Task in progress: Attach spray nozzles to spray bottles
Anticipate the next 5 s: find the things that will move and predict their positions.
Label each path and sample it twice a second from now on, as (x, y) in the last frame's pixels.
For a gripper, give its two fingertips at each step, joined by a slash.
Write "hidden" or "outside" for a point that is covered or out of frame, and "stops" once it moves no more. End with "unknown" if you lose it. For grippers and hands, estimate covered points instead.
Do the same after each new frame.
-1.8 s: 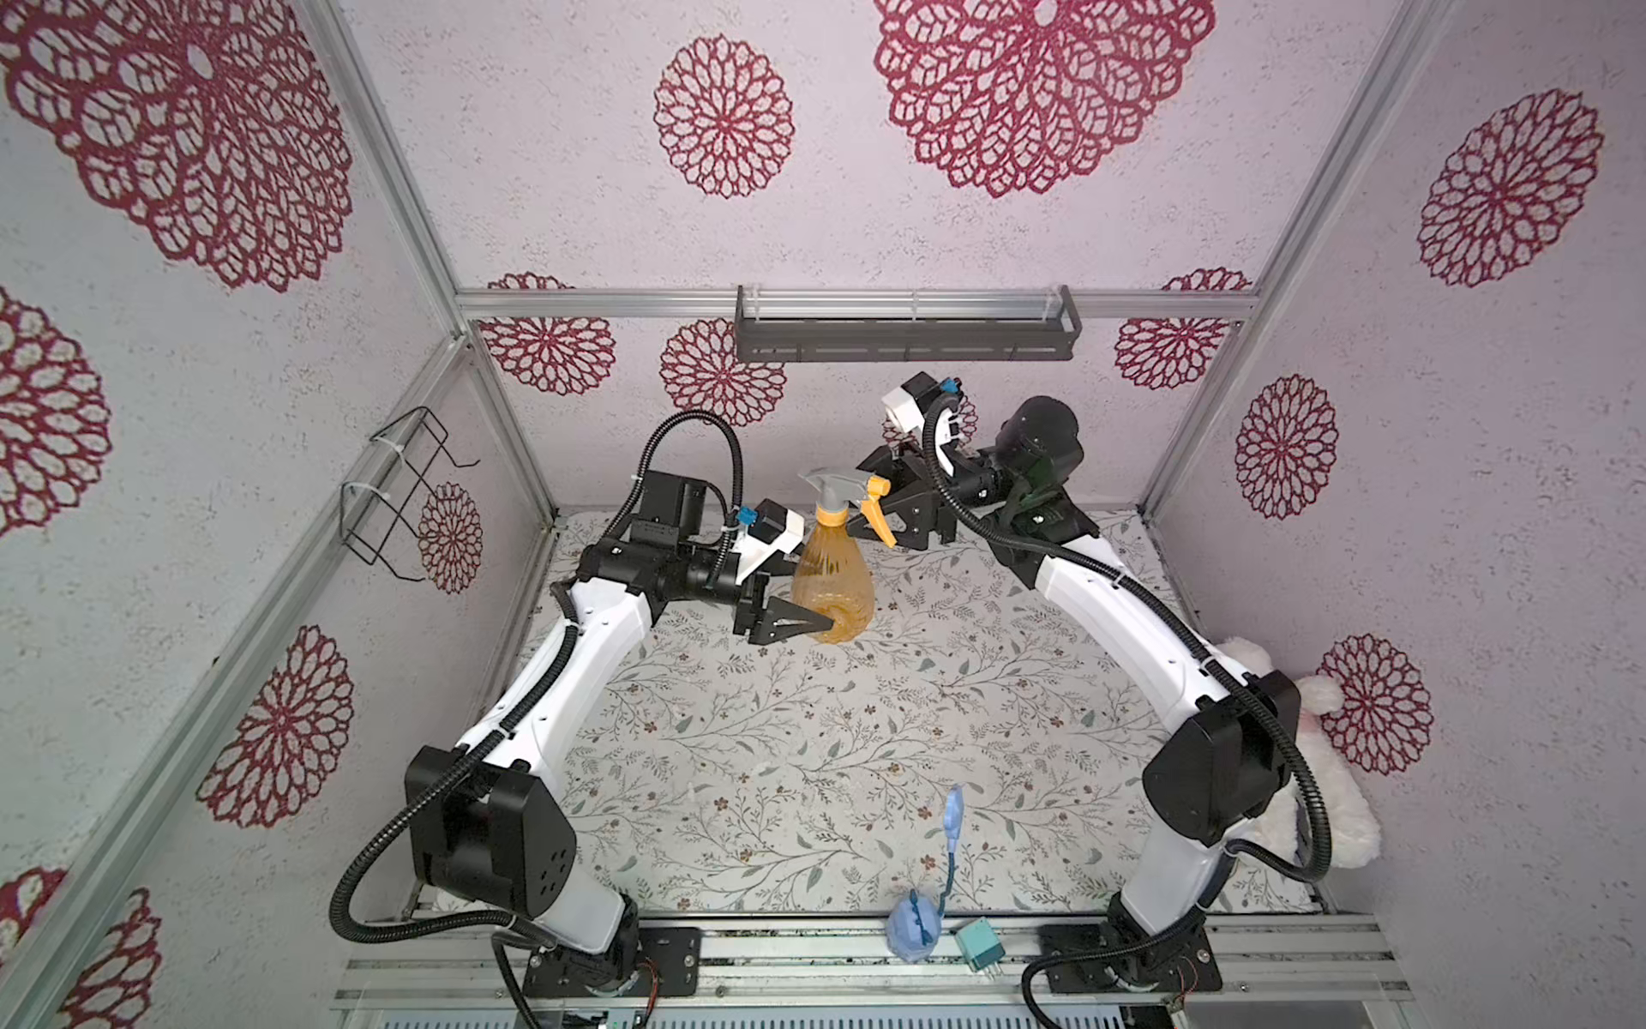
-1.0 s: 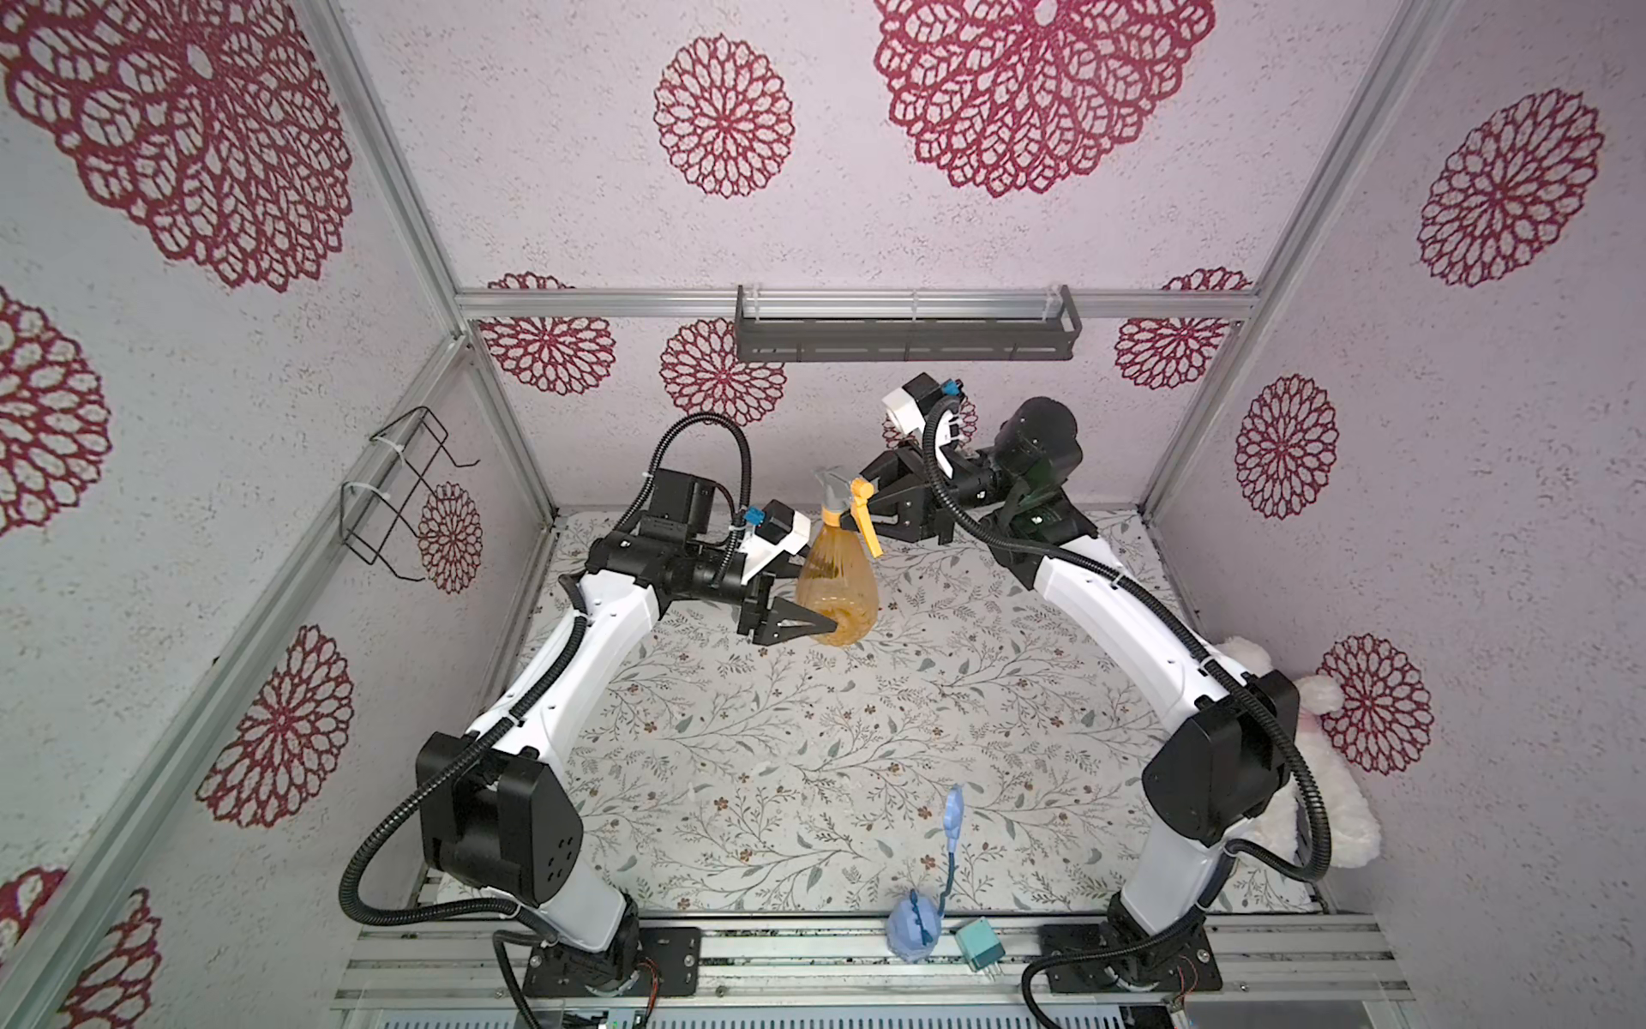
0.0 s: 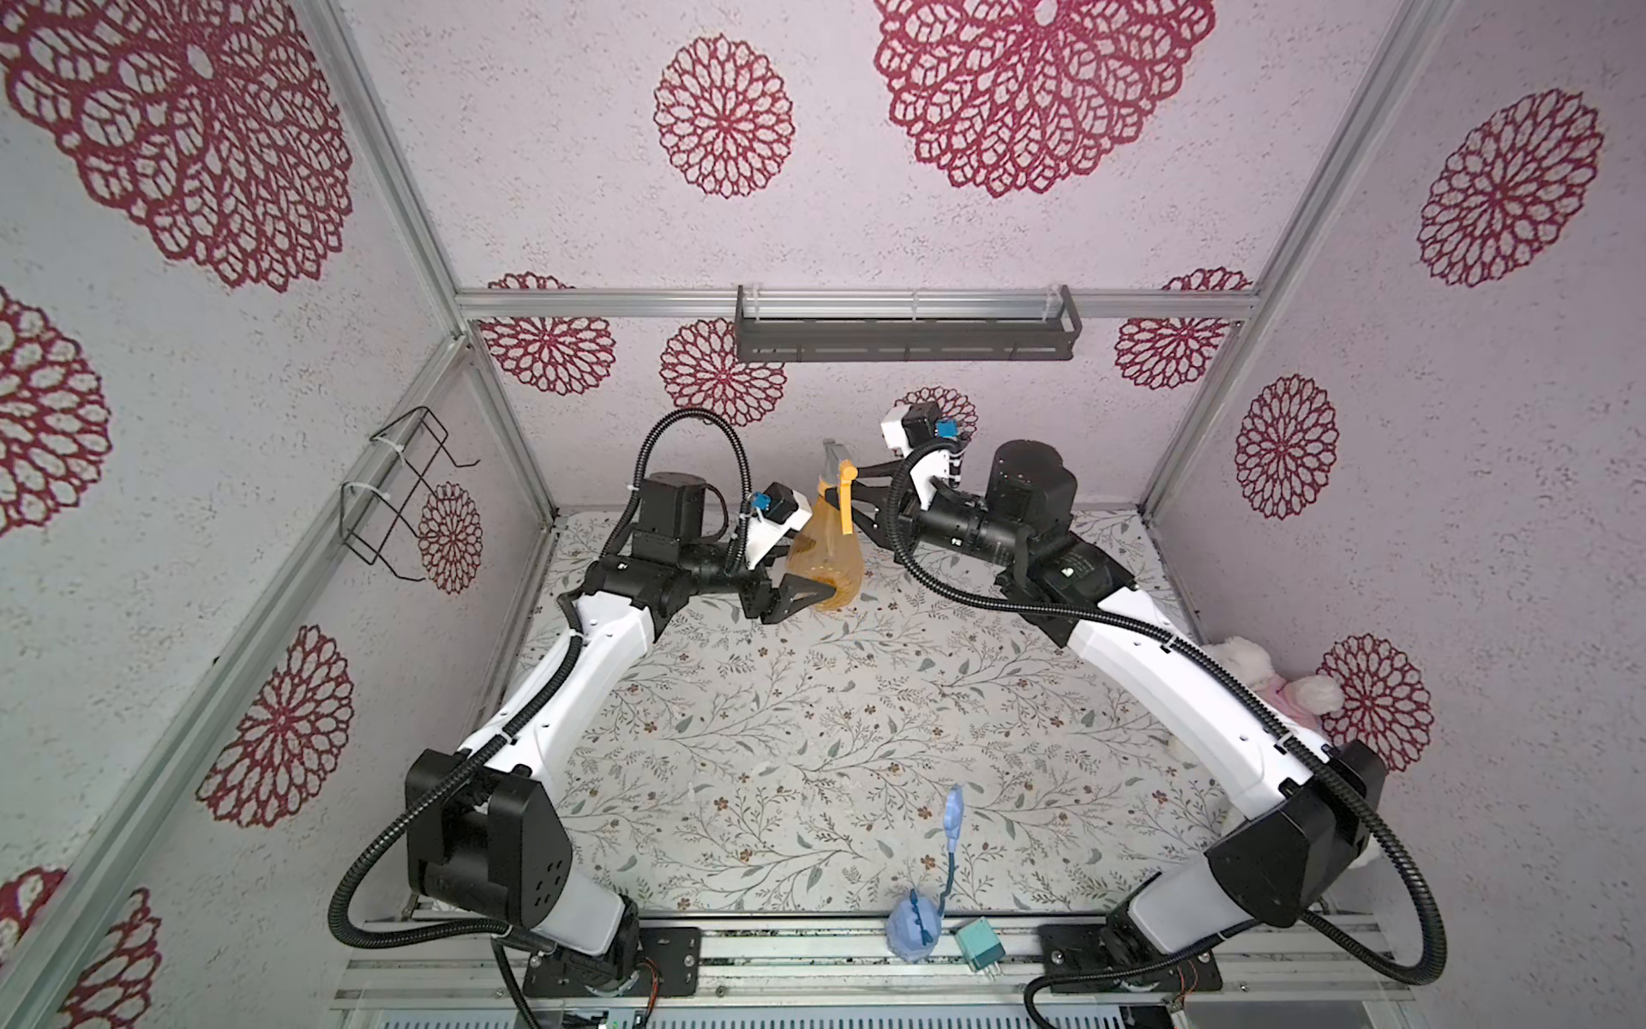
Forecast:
orange translucent spray bottle: (823, 556) (808, 521) (824, 543) (828, 572) (828, 574) (826, 554) (826, 543) (828, 562) stops
grey and orange spray nozzle: (838, 481) (817, 447) (821, 468) (823, 497) (823, 494) (825, 475) (818, 461) (818, 477) stops
robot's left gripper: (813, 545)/(831, 588) (791, 510)/(820, 549) (825, 535)/(827, 590) (829, 559)/(828, 611) (829, 562)/(829, 612) (820, 544)/(835, 588) (818, 537)/(833, 582) (825, 554)/(832, 602) (830, 560)/(834, 609) (832, 572)/(835, 619) (824, 556)/(839, 600)
robot's right gripper: (827, 495)/(838, 481) (831, 508)/(841, 504) (890, 472)/(906, 441) (829, 515)/(821, 477) (816, 511)/(814, 494) (820, 492)/(837, 480) (863, 499)/(904, 476) (859, 503)/(861, 471) (834, 514)/(830, 485) (820, 515)/(818, 499) (825, 505)/(838, 492)

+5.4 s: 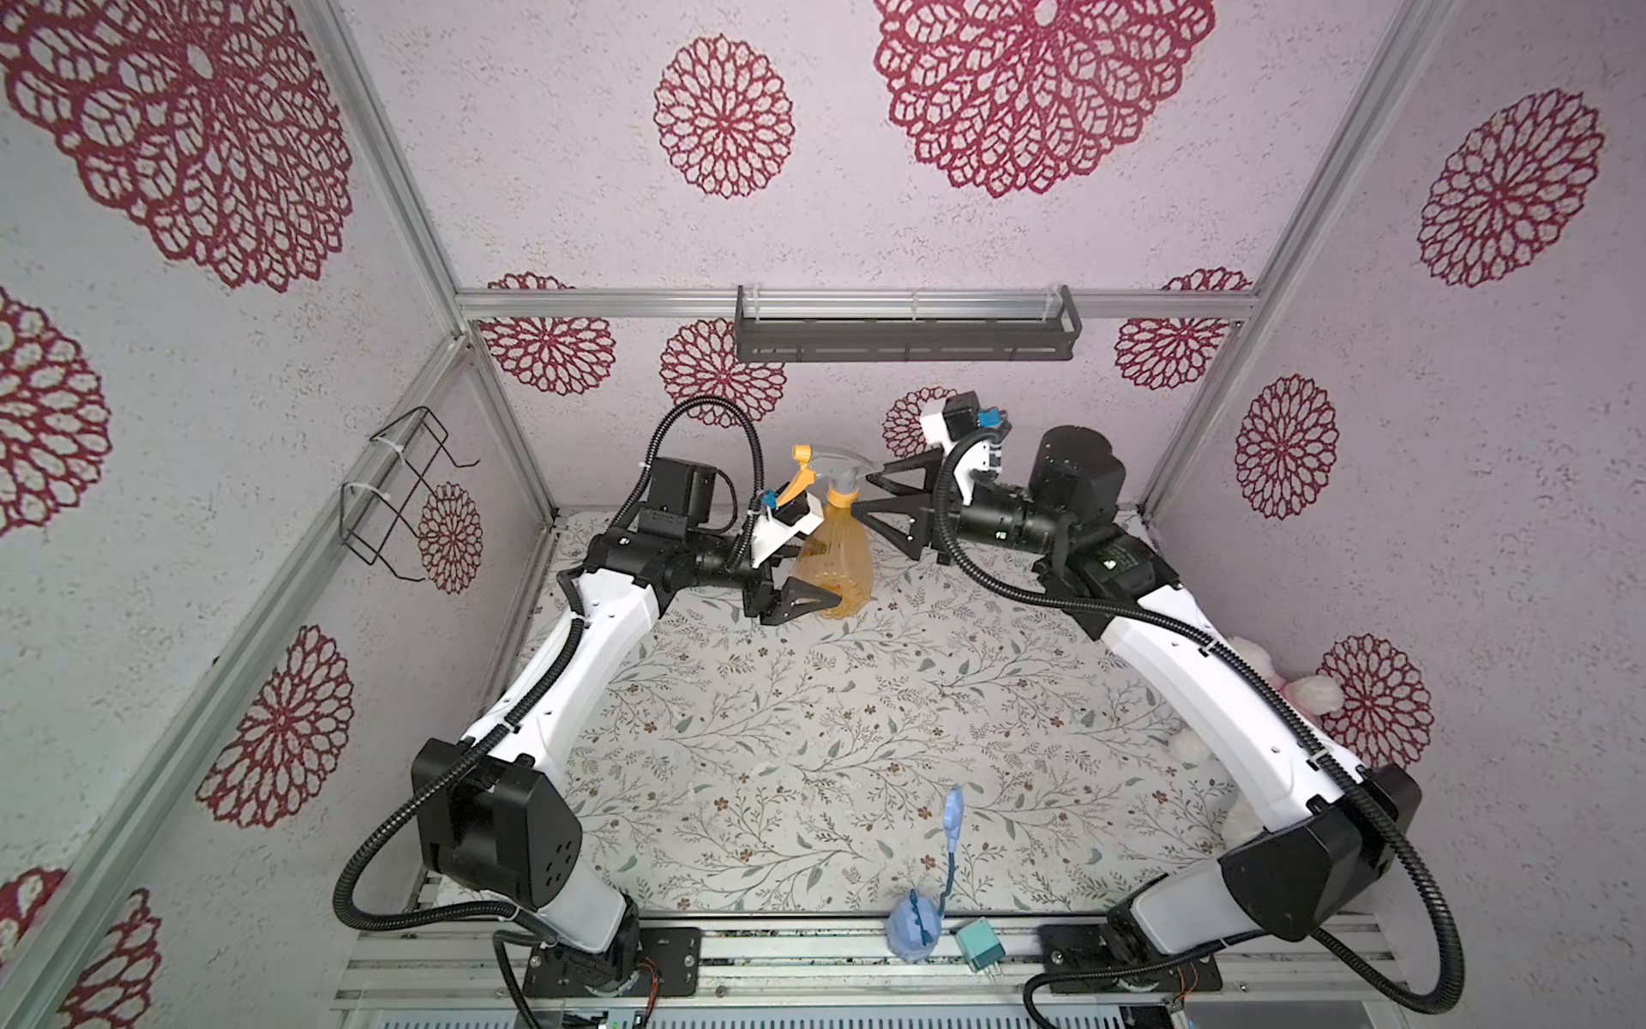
orange translucent spray bottle: (831, 561) (837, 574) (840, 574) (843, 565) (848, 579) (847, 585) (845, 585) (851, 573) (855, 571) stops
robot's left gripper: (827, 551)/(837, 599) (835, 569)/(839, 616) (832, 568)/(844, 613) (826, 554)/(846, 597) (840, 572)/(846, 619) (841, 585)/(845, 630) (829, 573)/(842, 633) (811, 548)/(847, 608) (842, 548)/(872, 610) (862, 555)/(877, 595) (863, 554)/(877, 590)

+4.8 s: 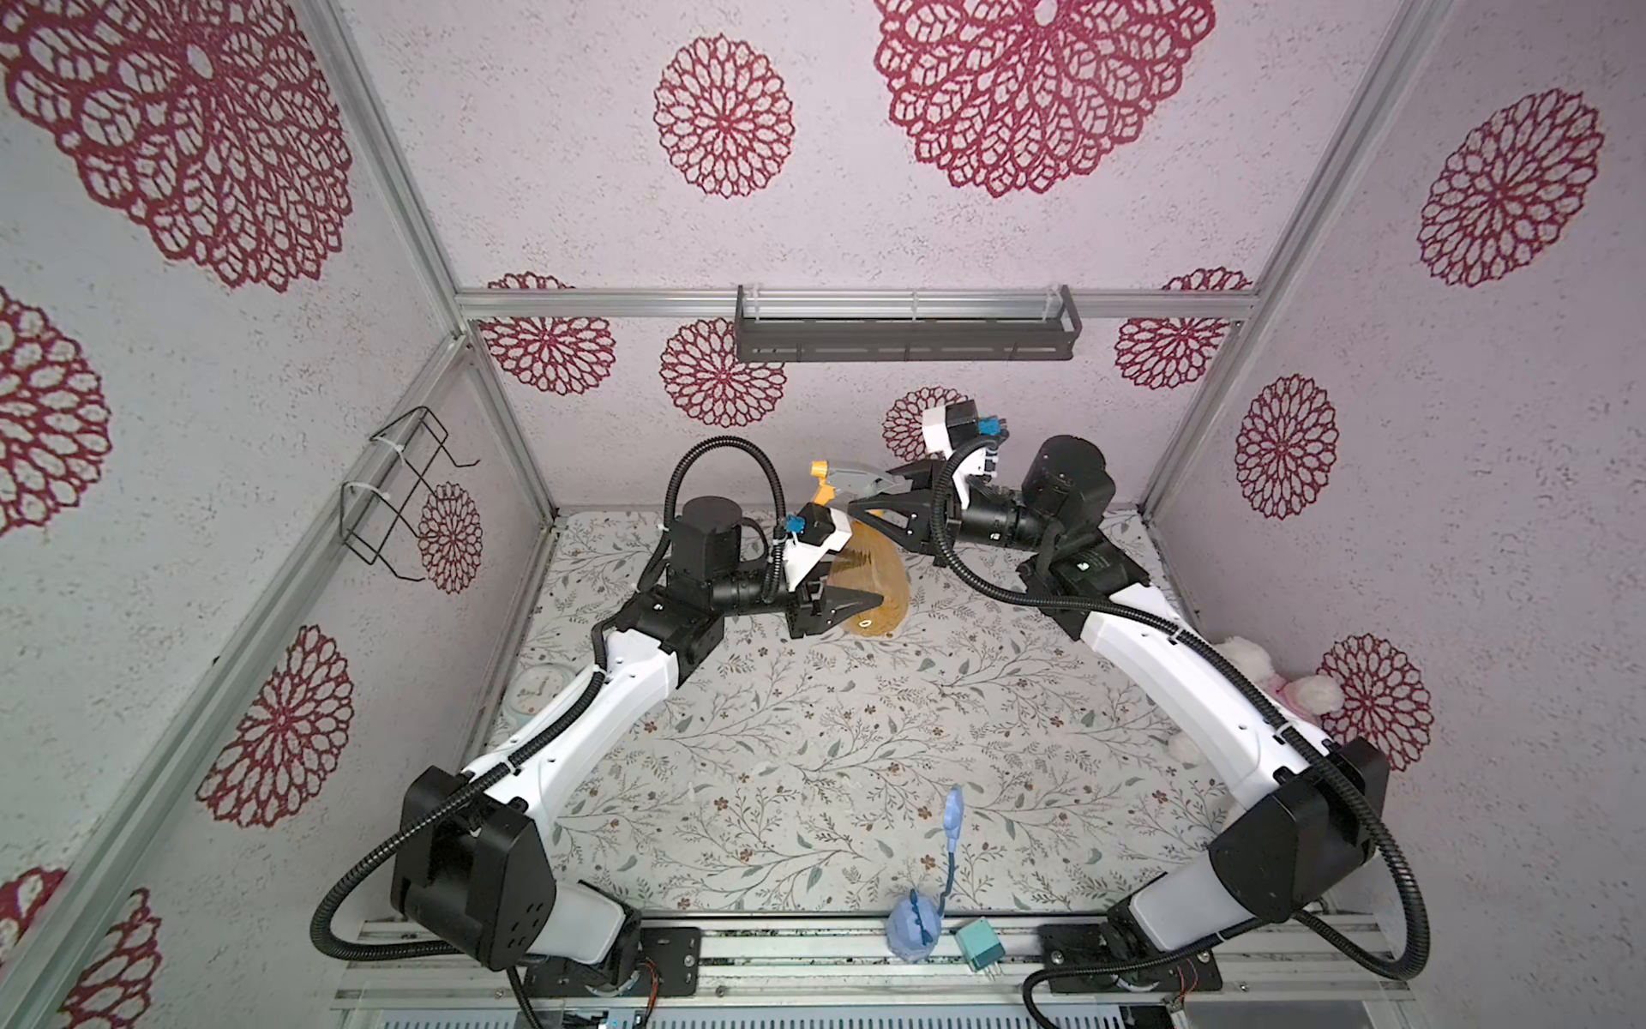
orange translucent spray bottle: (867, 576) (862, 569) (861, 562) (886, 563) (923, 589) (921, 640) (915, 650) stops
grey and orange spray nozzle: (846, 486) (848, 480) (852, 472) (886, 469) (930, 501) (928, 562) (925, 578) stops
robot's left gripper: (864, 559)/(877, 594) (856, 548)/(873, 583) (848, 545)/(869, 577) (818, 534)/(859, 585) (681, 539)/(745, 564) (664, 545)/(729, 564) (660, 547)/(727, 565) (659, 547)/(725, 566) (660, 547)/(726, 566) (643, 546)/(710, 561) (591, 654)/(654, 649)
robot's right gripper: (849, 505)/(852, 488) (849, 501)/(860, 486) (853, 493)/(870, 481) (906, 477)/(924, 469) (919, 538)/(938, 532) (927, 577)/(946, 573) (918, 597)/(936, 593) (915, 600)/(937, 596) (900, 599)/(959, 587) (922, 577)/(993, 561) (1061, 625)/(1133, 633)

